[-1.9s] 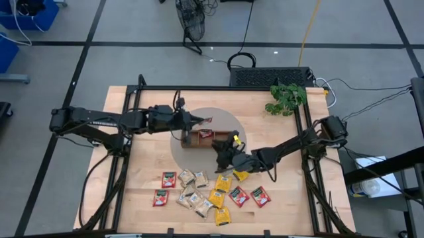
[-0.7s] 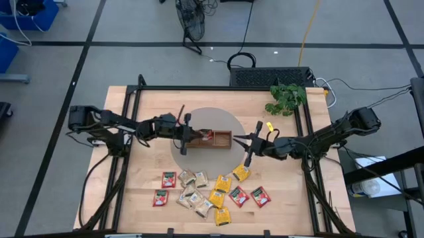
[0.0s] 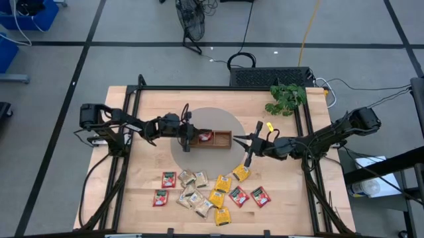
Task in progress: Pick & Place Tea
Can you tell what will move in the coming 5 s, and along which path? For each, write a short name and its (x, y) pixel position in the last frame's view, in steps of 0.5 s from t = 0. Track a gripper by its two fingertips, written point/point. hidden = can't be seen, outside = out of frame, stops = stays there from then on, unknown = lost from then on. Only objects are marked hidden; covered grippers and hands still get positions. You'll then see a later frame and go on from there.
robot's left gripper: (204, 133)/(204, 133) (205, 130)/(205, 133) (207, 128)/(207, 131) (211, 141)/(211, 141) (210, 141)/(210, 141) (207, 142)/(207, 142) (205, 137)/(205, 137) (204, 135)/(204, 135) (197, 130)/(197, 130) (166, 114)/(170, 118) (167, 118)/(175, 124)

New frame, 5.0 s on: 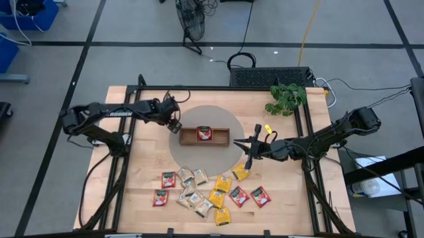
robot's left gripper: (167, 118)/(175, 124) (167, 122)/(175, 127) (170, 125)/(174, 127) (173, 121)/(174, 122) (191, 126)/(191, 127) (204, 133)/(204, 134) (204, 132)/(204, 133) (204, 133)/(204, 134) (205, 134)/(205, 136) (206, 149)/(206, 152) (206, 144)/(206, 148)
robot's right gripper: (232, 141)/(233, 140) (232, 141)/(233, 140) (232, 141)/(233, 140) (232, 141)/(233, 140) (233, 139)/(233, 138) (222, 136)/(223, 131) (211, 132)/(211, 125) (208, 130)/(208, 124) (208, 127)/(208, 127) (209, 127)/(209, 127) (205, 133)/(205, 133)

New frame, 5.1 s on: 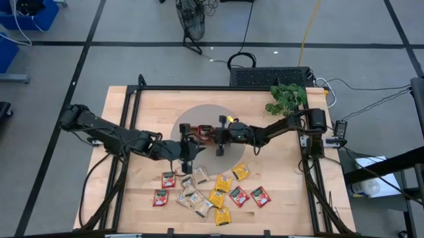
robot's left gripper: (206, 143)/(207, 147) (205, 140)/(206, 143) (205, 140)/(206, 143) (203, 141)/(203, 144) (206, 136)/(206, 136) (205, 138)/(205, 138) (207, 139)/(207, 139) (205, 134)/(205, 134) (205, 129)/(205, 129) (205, 126)/(205, 127) (208, 128)/(208, 129)
robot's right gripper: (204, 134)/(204, 134) (207, 130)/(207, 130) (205, 134)/(206, 131) (210, 138)/(211, 130) (228, 140)/(230, 132) stops

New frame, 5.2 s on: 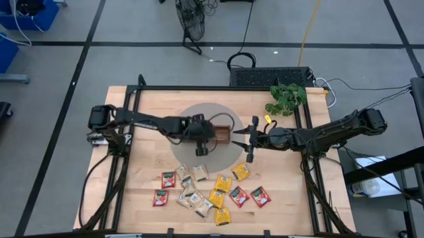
red tea packet: (260, 196) (260, 196) (260, 196) (260, 196) (260, 196) (260, 196) (260, 196) (260, 196) (260, 196) (260, 197) (255, 188)
robot's left gripper: (210, 135)/(210, 135) (206, 137)/(206, 137) (205, 138)/(205, 138) (203, 133)/(203, 133) (202, 127)/(202, 127) (202, 123)/(202, 123) (204, 125)/(204, 125) (205, 130)/(206, 135) (202, 127)/(204, 134) stops
robot's right gripper: (230, 140)/(232, 132) (230, 140)/(232, 132) (230, 140)/(232, 132) (230, 140)/(232, 132) (230, 140)/(232, 132) (230, 140)/(232, 132) (230, 145)/(231, 137) (241, 177)/(239, 168) (262, 198)/(259, 186) (266, 205)/(262, 194) (262, 197)/(261, 197)

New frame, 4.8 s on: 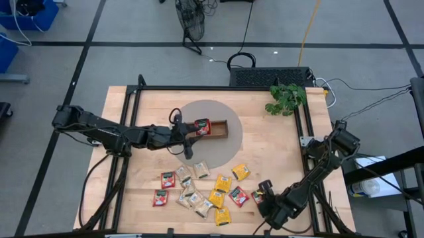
red tea packet: (260, 197) (246, 174) (233, 154) (225, 141) (218, 135) (216, 135) (209, 131) (204, 128) stops
robot's left gripper: (202, 129)/(204, 135) (202, 129)/(204, 135) (206, 130)/(208, 135) (213, 130)/(215, 135) (212, 127)/(215, 132) (215, 126)/(217, 131) (213, 125)/(213, 125) (207, 125)/(207, 126) (206, 129)/(206, 129) (208, 127)/(208, 127) (203, 121)/(204, 126)
robot's right gripper: (264, 201)/(262, 196) (258, 187)/(258, 187) (229, 153)/(229, 153) (221, 138)/(221, 138) (218, 138)/(218, 138) (217, 138)/(217, 138) (218, 139)/(219, 138) (222, 145)/(223, 143) stops

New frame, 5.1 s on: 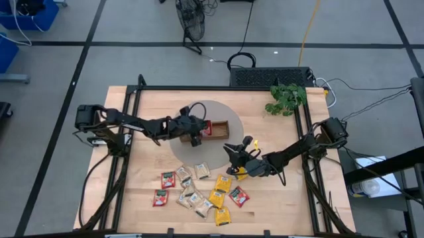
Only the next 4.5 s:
red tea packet: (238, 196) (238, 196) (238, 196) (238, 196) (238, 196) (234, 196) (229, 167) (220, 151) stops
robot's left gripper: (203, 120)/(205, 126) (211, 141)/(211, 148) (210, 135)/(211, 142) (210, 129)/(212, 135) (210, 132)/(212, 138) (210, 132)/(211, 139) (211, 135)/(214, 139) (214, 145)/(216, 150) (213, 141)/(215, 147) (214, 140)/(216, 145)
robot's right gripper: (223, 145)/(224, 144) (223, 150)/(223, 149) (233, 185)/(232, 177) (248, 205)/(242, 197) (244, 201)/(239, 195) (242, 196)/(242, 196) (230, 169)/(230, 169) (220, 151)/(220, 151) stops

